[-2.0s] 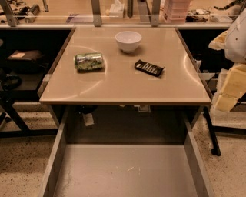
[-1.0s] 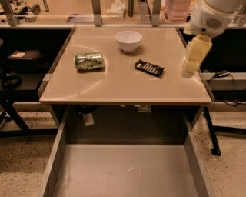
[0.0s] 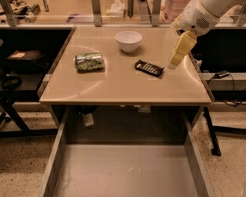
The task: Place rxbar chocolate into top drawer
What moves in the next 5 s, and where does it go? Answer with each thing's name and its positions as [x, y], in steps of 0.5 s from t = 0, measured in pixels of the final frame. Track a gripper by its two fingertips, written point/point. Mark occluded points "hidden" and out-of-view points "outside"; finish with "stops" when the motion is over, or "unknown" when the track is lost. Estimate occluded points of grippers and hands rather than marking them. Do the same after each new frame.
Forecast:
robot gripper: [171, 67]/[171, 26] [165, 75]/[171, 37] [163, 78]/[171, 40] [159, 80]/[167, 46] [154, 82]/[163, 49] [154, 81]/[164, 50] [152, 82]/[163, 52] [150, 81]/[160, 55] [150, 79]/[155, 62] [150, 77]/[154, 63] [149, 75]/[153, 65]

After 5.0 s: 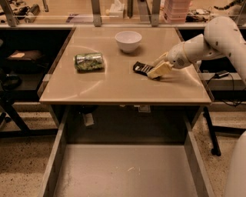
black rxbar chocolate bar: [148, 71] [147, 72] [149, 71] [154, 75] [161, 101] [163, 129] [155, 150] [150, 150] [145, 149] [140, 149] [138, 149]
robot gripper: [149, 75]/[153, 65] [149, 77]/[153, 65] [152, 77]/[155, 64] [159, 83]/[160, 67] [166, 110]/[166, 92] [166, 139]/[166, 120] [157, 160]/[157, 141] [153, 159]/[154, 142] [148, 159]/[149, 142] [141, 158]/[144, 143] [139, 158]/[142, 143]

